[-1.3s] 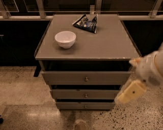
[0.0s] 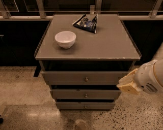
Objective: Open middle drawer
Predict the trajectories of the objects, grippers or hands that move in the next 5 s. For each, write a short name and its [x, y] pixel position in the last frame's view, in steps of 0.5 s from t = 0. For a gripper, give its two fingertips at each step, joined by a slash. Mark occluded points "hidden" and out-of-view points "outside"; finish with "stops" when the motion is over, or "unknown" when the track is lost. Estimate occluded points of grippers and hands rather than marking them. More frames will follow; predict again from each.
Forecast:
robot gripper: [119, 81]/[117, 86] [118, 89]/[117, 92] [112, 96]/[111, 99] [107, 99]/[106, 101] [108, 97]/[107, 99] [106, 102]/[104, 103] [102, 104]/[101, 106] [102, 101]/[101, 102] [103, 101]/[102, 102] [102, 96]/[101, 98] [101, 92]/[100, 93]

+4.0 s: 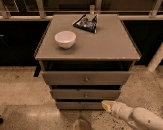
robot gripper: [103, 101]/[102, 102] [102, 96]/[101, 98] [101, 92]/[100, 93] [100, 88]/[99, 89] [99, 88]/[98, 89] [98, 87]/[97, 88] [97, 86]/[96, 88] [97, 87]/[96, 88] [97, 88]/[96, 90] [98, 90]/[97, 92] [99, 92]/[98, 93]

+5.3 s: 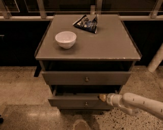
gray wooden drawer with knob: [85, 97] [85, 99] [85, 99] [85, 99] [85, 99] [85, 100] [85, 102] [85, 103] [85, 104] stops
robot gripper: [100, 95]/[99, 97] [100, 98]/[99, 99] [99, 97]/[99, 99] [99, 97]/[98, 99] [99, 97]/[98, 99] [99, 99]/[99, 100] [100, 102]/[100, 104] [100, 103]/[100, 105] [100, 106]/[99, 108] [101, 108]/[100, 110] [101, 108]/[100, 110]

